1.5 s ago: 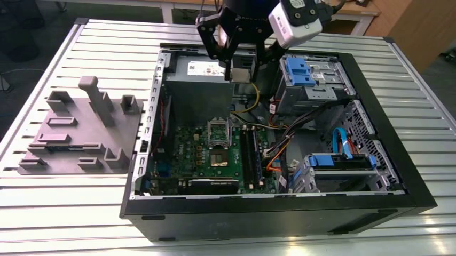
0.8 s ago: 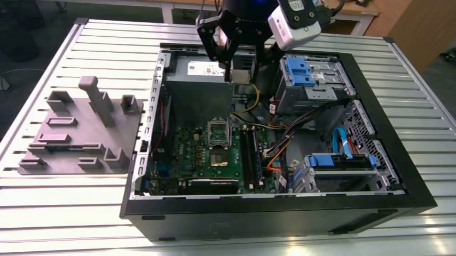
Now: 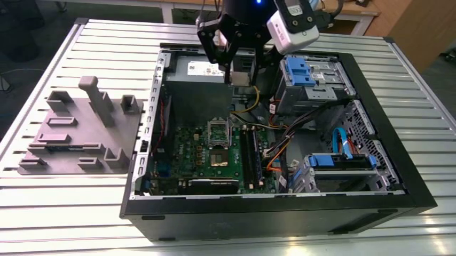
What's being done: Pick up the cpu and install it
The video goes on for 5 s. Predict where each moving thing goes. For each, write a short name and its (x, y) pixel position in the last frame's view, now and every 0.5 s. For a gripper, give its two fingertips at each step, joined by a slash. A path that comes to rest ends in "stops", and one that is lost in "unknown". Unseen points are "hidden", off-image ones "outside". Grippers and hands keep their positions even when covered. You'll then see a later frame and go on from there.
square silver CPU chip: (239, 79) (239, 80) (239, 81) (239, 83) (239, 84) (238, 86) (237, 89) (237, 91) (236, 94) (234, 98) (231, 99)
gripper: (252, 84)/(230, 83) (251, 85)/(230, 84) (251, 86)/(230, 85) (251, 87)/(230, 86) (251, 88)/(229, 88) (251, 90)/(229, 90) (250, 93)/(229, 92) (249, 96)/(228, 95) (248, 99)/(227, 99) (247, 102)/(225, 102) (243, 104)/(222, 104)

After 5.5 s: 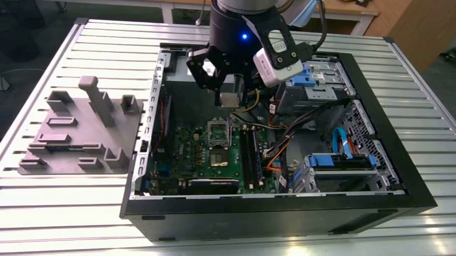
square silver CPU chip: (229, 100) (229, 103) (228, 106) (228, 110) (227, 112) (227, 117) (227, 120) (226, 123) stops
gripper: (242, 104)/(221, 105) (241, 107)/(220, 107) (241, 111)/(220, 110) (240, 114)/(220, 114) (240, 117)/(220, 117) (240, 121)/(220, 121) (239, 124)/(220, 125) (239, 127)/(219, 127) stops

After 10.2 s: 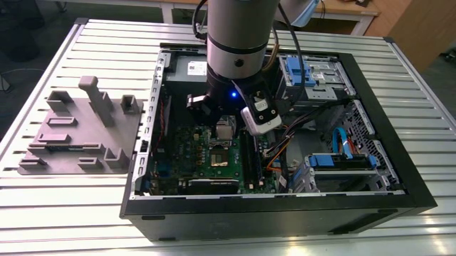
square silver CPU chip: (224, 132) (224, 134) (224, 135) (224, 138) (224, 140) (224, 142) (223, 143) (223, 145) (223, 146) stops
gripper: (237, 136)/(218, 136) (237, 137)/(218, 137) (236, 139)/(218, 139) (236, 140)/(218, 140) (236, 142)/(218, 143) (236, 146)/(218, 146) (235, 148)/(218, 149) stops

